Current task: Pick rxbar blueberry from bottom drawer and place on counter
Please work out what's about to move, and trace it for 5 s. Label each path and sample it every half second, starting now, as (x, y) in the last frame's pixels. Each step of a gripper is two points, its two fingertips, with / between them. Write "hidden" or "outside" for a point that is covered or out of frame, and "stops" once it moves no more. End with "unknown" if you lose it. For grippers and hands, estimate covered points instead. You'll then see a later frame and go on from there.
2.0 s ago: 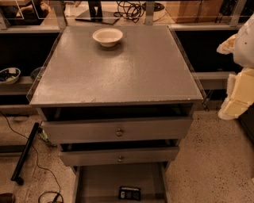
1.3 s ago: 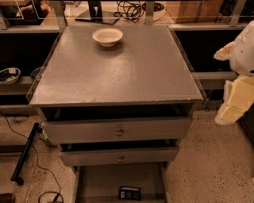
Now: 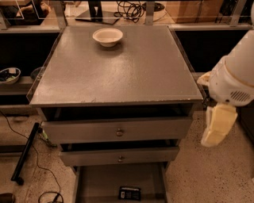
robot gripper: (198, 81)/(204, 143) (193, 96)/(202, 163) (191, 101)/(202, 170) (182, 118)/(193, 185) (176, 127)/(187, 191) (171, 133)/(180, 194) (164, 138)/(170, 195) (163, 139)/(169, 196) (163, 145)/(166, 200) (163, 149)/(164, 201) (162, 152)/(162, 201)

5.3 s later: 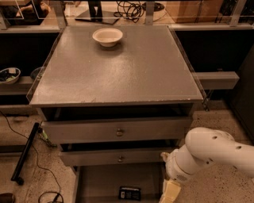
robot gripper: (161, 154)/(160, 201) (161, 154)/(157, 201) (160, 154)/(154, 201) (157, 155)/(153, 200) (154, 154)/(153, 199) (153, 155)/(153, 200) (148, 159)/(150, 201) (145, 165)/(148, 201) (140, 170)/(144, 201) (139, 171)/(143, 201) (138, 172)/(142, 201)

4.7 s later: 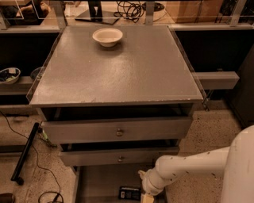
robot gripper: (139, 172)/(143, 201) (138, 173)/(141, 201) (137, 173)/(140, 201) (135, 173)/(135, 201) (133, 174)/(133, 201) (134, 173)/(133, 201) (135, 172)/(132, 201) (133, 172)/(129, 201) (132, 174)/(127, 201) (132, 176)/(128, 201) (131, 178)/(128, 201)

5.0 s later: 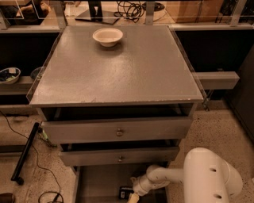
dark blue rxbar: (130, 193) (130, 193) (130, 193) (130, 193) (130, 193) (130, 196) (133, 201) stops
robot gripper: (131, 178)/(128, 201) (131, 178)/(128, 201) (131, 178)/(127, 201) (131, 178)/(126, 201) (131, 178)/(125, 197) (129, 182)/(126, 195) (126, 193)/(125, 197) stops

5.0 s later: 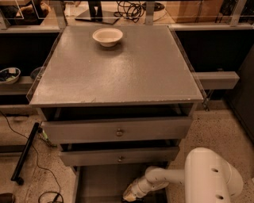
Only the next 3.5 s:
robot gripper: (125, 193)/(124, 197) (128, 182)/(126, 201) (130, 178)/(127, 201) (131, 177)/(127, 201) (137, 172)/(129, 201) (150, 174)/(141, 201) (164, 176)/(152, 201) (187, 186)/(171, 201)

